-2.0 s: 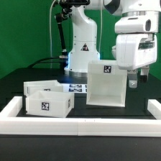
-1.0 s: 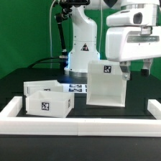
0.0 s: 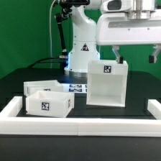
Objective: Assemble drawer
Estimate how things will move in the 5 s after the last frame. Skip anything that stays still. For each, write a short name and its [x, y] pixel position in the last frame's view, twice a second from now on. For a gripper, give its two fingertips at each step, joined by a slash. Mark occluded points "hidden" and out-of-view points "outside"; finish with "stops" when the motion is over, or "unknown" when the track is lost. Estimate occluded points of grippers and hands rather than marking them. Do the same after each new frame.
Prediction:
white drawer housing box: [107, 83] [107, 83] [107, 83] [107, 83] [108, 83] [109, 83] [110, 84] [112, 87] [114, 91] [115, 93] [118, 95]
gripper: [123, 63]/[150, 63] [119, 58]/[144, 58] [114, 55]/[139, 55] [115, 62]/[138, 62] [120, 68]/[139, 68] [128, 68]/[131, 68] [129, 68]/[130, 68] [132, 71]/[133, 71] [135, 74]/[137, 74] [135, 75]/[137, 75] [143, 78]/[144, 78]

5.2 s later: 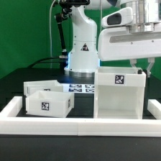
white drawer housing box: [120, 95] [121, 95] [125, 94] [130, 94] [137, 96] [140, 97] stops
gripper: [142, 77]/[144, 77] [144, 78]/[146, 78] [140, 79]/[142, 79] [144, 78]/[145, 78] [146, 81]/[147, 81] [149, 84]/[149, 84] [149, 84]/[151, 85] [143, 82]/[159, 85] [132, 73]/[158, 70] [124, 73]/[155, 69] [114, 72]/[146, 66]

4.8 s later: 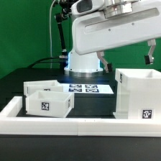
gripper: [114, 71]/[146, 65] [103, 72]/[134, 66] [58, 75]/[87, 70] [63, 76]/[91, 71] [54, 85]/[81, 83] [54, 87]/[80, 85] [56, 98]/[82, 97] [54, 100]/[79, 100] [54, 108]/[79, 108] [61, 108]/[76, 108] [68, 108]/[69, 108]

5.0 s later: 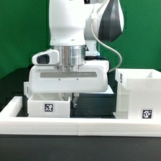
small white drawer with knob: [50, 105] [52, 104] [60, 103] [64, 104] [68, 106] [80, 107] [89, 109] [92, 110] [96, 112] [100, 113] [103, 114]
gripper: [68, 108]/[69, 108] [70, 106]/[72, 106] [76, 103]/[77, 103] [77, 103]/[78, 103] [75, 104]/[75, 103] [75, 104]/[75, 103] [84, 107]/[83, 106] [86, 108]/[86, 108] [91, 110]/[91, 109] [93, 111]/[93, 110] [96, 112]/[96, 111]

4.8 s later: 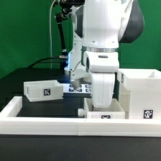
small white drawer with knob: [103, 114] [103, 113] [102, 112] [105, 112] [108, 112] [108, 112] [110, 113] [110, 113] [109, 113] [107, 113] [110, 113]
gripper: [96, 112]/[96, 111] [96, 112]/[95, 111] [94, 111]/[94, 111] [96, 111]/[96, 111] [100, 111]/[100, 110] [101, 111]/[100, 111] [103, 111]/[103, 111] [102, 111]/[101, 111] [102, 111]/[102, 110] [99, 111]/[99, 110] [102, 111]/[101, 110]

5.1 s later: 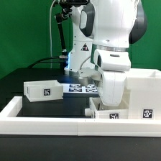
gripper: [102, 111]/[102, 110] [101, 111]/[101, 110] [101, 113]/[98, 107] [97, 104]/[94, 96] [80, 102]/[76, 92] [73, 104]/[70, 93] [70, 109]/[69, 97] [74, 111]/[73, 100] [79, 113]/[77, 104] [88, 118]/[85, 108] [93, 121]/[91, 111]

